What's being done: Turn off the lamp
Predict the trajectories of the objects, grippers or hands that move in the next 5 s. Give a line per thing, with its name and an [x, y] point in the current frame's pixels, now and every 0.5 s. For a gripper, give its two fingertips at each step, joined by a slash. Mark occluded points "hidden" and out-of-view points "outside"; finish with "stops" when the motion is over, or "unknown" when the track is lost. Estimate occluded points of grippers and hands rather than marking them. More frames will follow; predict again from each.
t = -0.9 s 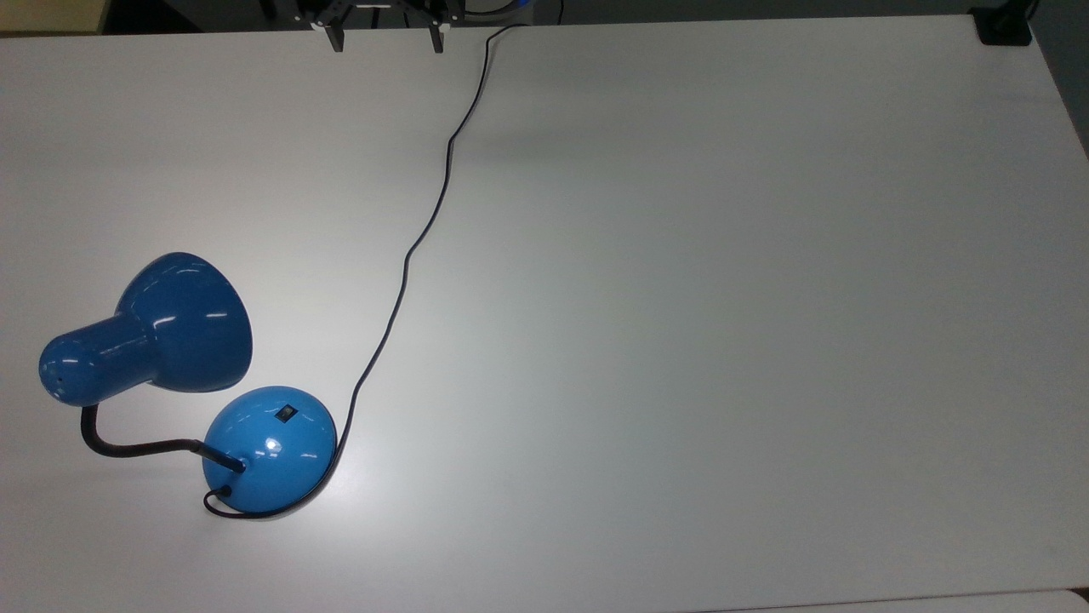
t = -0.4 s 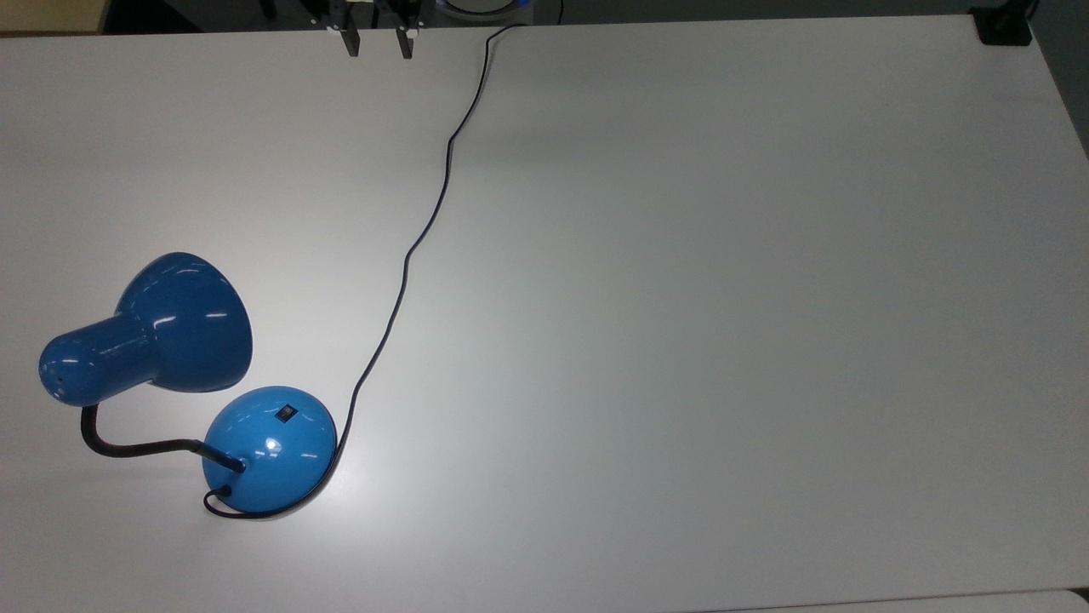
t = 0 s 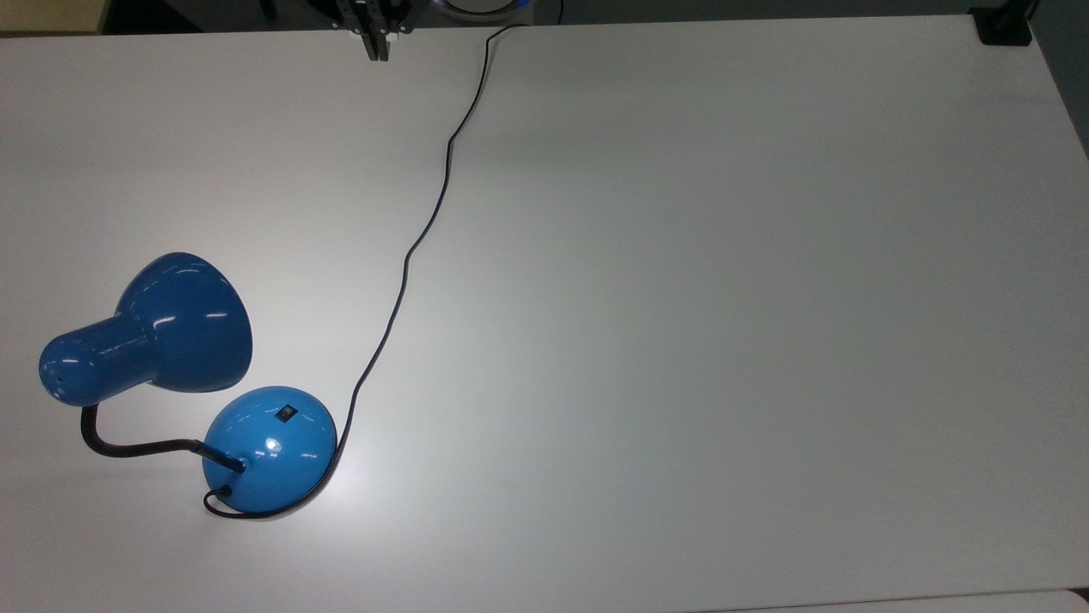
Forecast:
gripper: [375, 54]/[385, 54] [373, 125]/[374, 125] [341, 266]/[342, 266] [334, 359]/[335, 359] [326, 378]/[326, 379] [304, 380]/[305, 381] [288, 393]/[288, 394] [279, 410]/[280, 411] stops

